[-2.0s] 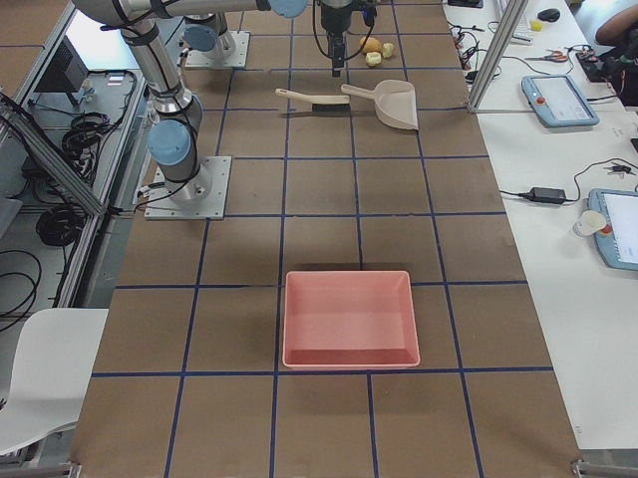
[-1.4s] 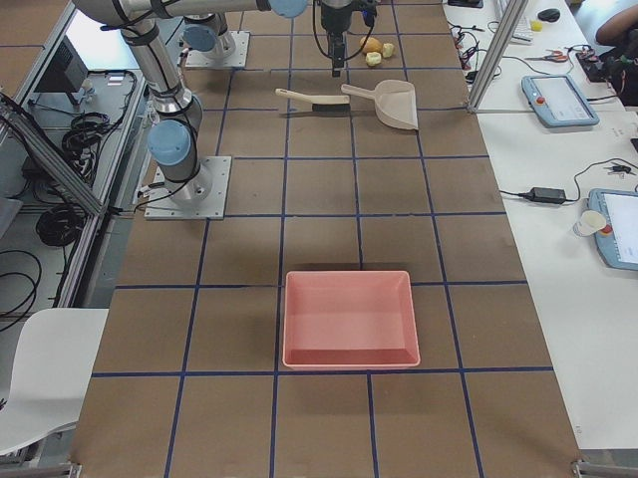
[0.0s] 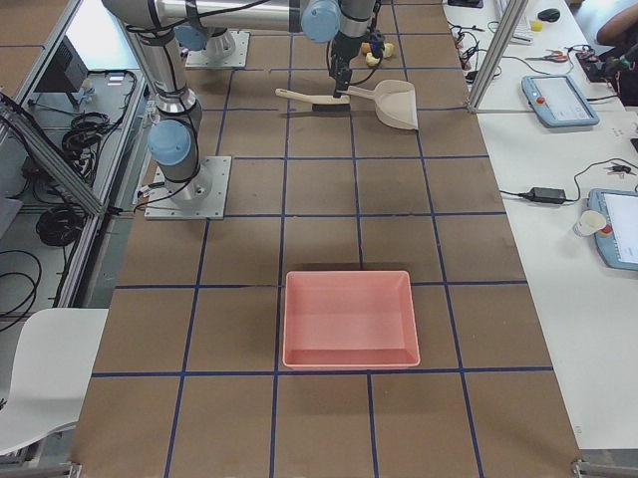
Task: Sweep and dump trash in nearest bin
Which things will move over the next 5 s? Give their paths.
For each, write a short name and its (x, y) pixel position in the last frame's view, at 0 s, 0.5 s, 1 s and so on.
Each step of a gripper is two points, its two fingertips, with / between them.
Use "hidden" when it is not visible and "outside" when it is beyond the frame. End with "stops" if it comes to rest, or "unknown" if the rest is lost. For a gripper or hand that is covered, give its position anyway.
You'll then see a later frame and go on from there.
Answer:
beige dustpan: (389, 103) (389, 103) (389, 103) (389, 103) (389, 103) (390, 104) (392, 105) (411, 81) (413, 57) (405, 35) (396, 20)
robot's left gripper: (353, 41)/(352, 55) (359, 60)/(357, 73) (358, 78)/(354, 91) (353, 87)/(349, 100) (352, 89)/(349, 101) (352, 91)/(349, 101) (354, 93)/(353, 98) (370, 76)/(369, 80) (381, 42)/(379, 46) (375, 17)/(372, 21) outside
robot's right gripper: (332, 77)/(336, 97) (321, 88)/(323, 108) (304, 84)/(302, 105) (289, 76)/(287, 94) (287, 75)/(285, 93) (287, 85)/(286, 103) (291, 92)/(292, 108) (293, 91)/(294, 105) (294, 93)/(294, 104) (294, 97)/(295, 102) (304, 91)/(304, 96)

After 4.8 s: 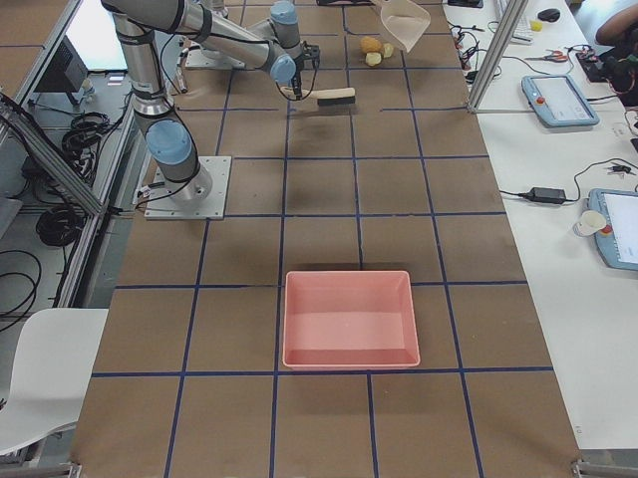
cream brush with black bristles: (322, 96) (329, 83) (337, 70) (344, 57) (347, 55) (350, 55) (356, 53) (362, 52) (367, 49) (371, 45) (363, 43)
beige dustpan: (401, 21) (389, 18) (378, 15) (366, 11) (363, 13) (362, 16) (365, 23) (368, 29) stops
orange bread roll: (371, 45) (371, 45) (371, 45) (371, 45) (371, 45) (371, 45) (370, 45) (370, 45) (370, 40) (371, 34) (366, 31)
yellow sponge chunk: (374, 59) (374, 59) (374, 59) (374, 59) (374, 59) (374, 58) (376, 56) (379, 53) (383, 47) (389, 40) (385, 36)
robot's left gripper: (367, 2)/(363, 5) outside outside outside outside outside outside stops
robot's right gripper: (298, 95)/(298, 100) (314, 80)/(313, 85) (325, 57)/(322, 61) (327, 40)/(324, 43) (327, 39)/(324, 42) (331, 43)/(328, 45) (335, 43)/(332, 46) (340, 42)/(337, 45) (343, 42)/(342, 46) (345, 43)/(345, 47) (337, 38)/(339, 42)

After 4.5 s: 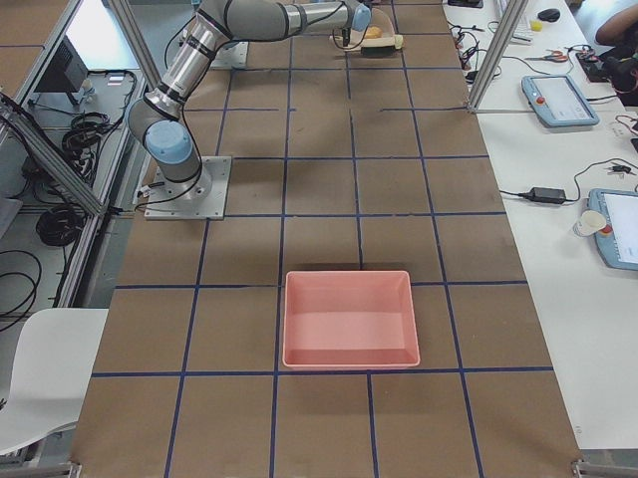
cream brush with black bristles: (371, 45) (363, 43) (354, 41) (346, 39) (346, 44) (358, 48) (375, 52) (391, 55) (382, 45) (371, 34) (369, 43)
beige dustpan: (373, 28) (371, 28) (370, 28) (368, 28) (371, 28) (377, 30) (384, 32) (390, 35) (388, 33) stops
orange bread roll: (371, 34) (366, 31) (361, 27) (356, 24) (356, 28) hidden hidden hidden hidden (370, 30) (370, 32)
yellow sponge chunk: (389, 40) (385, 36) (381, 32) (377, 28) (379, 27) hidden hidden hidden hidden hidden hidden
robot's left gripper: outside outside (363, 1)/(356, 1) (364, 2)/(357, 2) (365, 3)/(359, 2) (367, 1)/(360, 2) (370, 1)/(363, 2) (372, 6)/(365, 7) stops
robot's right gripper: (345, 43)/(345, 47) (336, 37)/(338, 42) (325, 34)/(327, 38) (323, 39)/(324, 43) (325, 43)/(326, 46) (334, 48)/(336, 52) (361, 59)/(363, 63) (371, 62)/(373, 65) (361, 57)/(364, 60) (351, 42)/(355, 46) (356, 45)/(360, 49)

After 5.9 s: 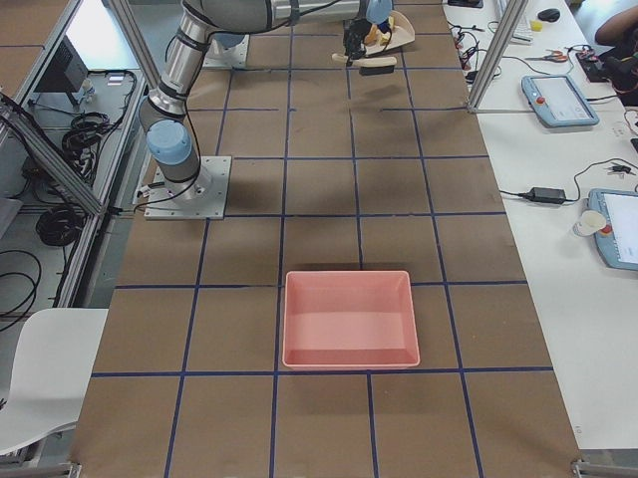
cream brush with black bristles: (367, 64) (335, 75) (320, 83) (318, 89) (315, 93) (314, 95) stops
beige dustpan: (389, 29) (382, 10) hidden hidden hidden hidden hidden hidden hidden hidden hidden
orange bread roll: (371, 35) (367, 14) hidden hidden hidden hidden hidden hidden hidden hidden hidden
yellow sponge chunk: (385, 37) (382, 14) hidden hidden hidden hidden hidden hidden hidden hidden hidden
robot's left gripper: (371, 7)/(365, 8) outside outside outside outside outside outside outside outside outside outside
robot's right gripper: (346, 62)/(348, 66) (313, 71)/(313, 75) (292, 80)/(292, 85) (291, 87)/(291, 92) (291, 90)/(291, 95) (290, 92)/(290, 96) (291, 93)/(291, 97) (290, 94)/(290, 101) (296, 87)/(295, 102) (319, 72)/(320, 88) (347, 69)/(350, 88)

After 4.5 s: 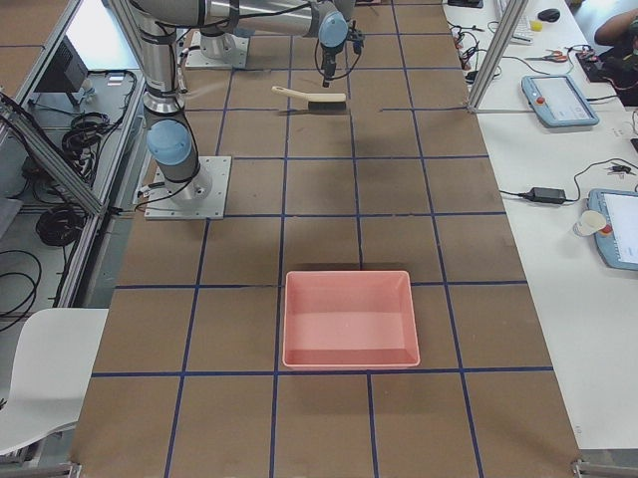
beige dustpan: hidden hidden hidden hidden hidden hidden (411, 38) (415, 49) (416, 66) (413, 82) (407, 90)
robot's left gripper: outside outside outside outside outside outside (379, 6)/(373, 9) (378, 24)/(374, 28) (380, 49)/(378, 53) (376, 73)/(376, 78) (368, 85)/(368, 90)
robot's right gripper: (320, 72)/(321, 88) (348, 69)/(351, 88) (346, 51)/(351, 71) (340, 53)/(346, 73) stops

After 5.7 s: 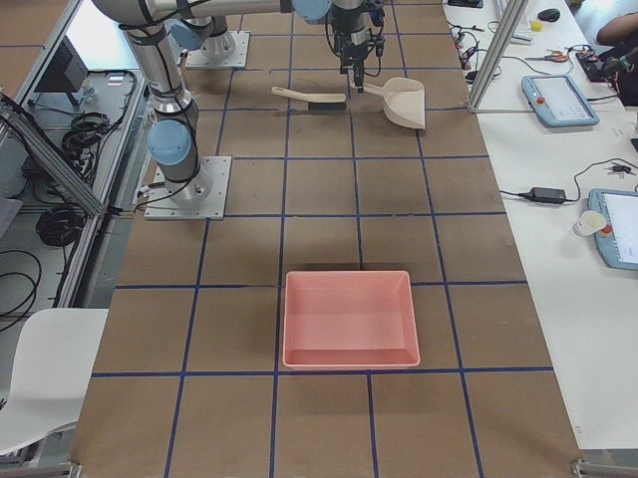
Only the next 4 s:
robot's left gripper: (361, 89)/(361, 94) (356, 89)/(355, 94) (353, 89)/(352, 96) (362, 68)/(361, 81) (356, 24)/(356, 36) outside outside stops

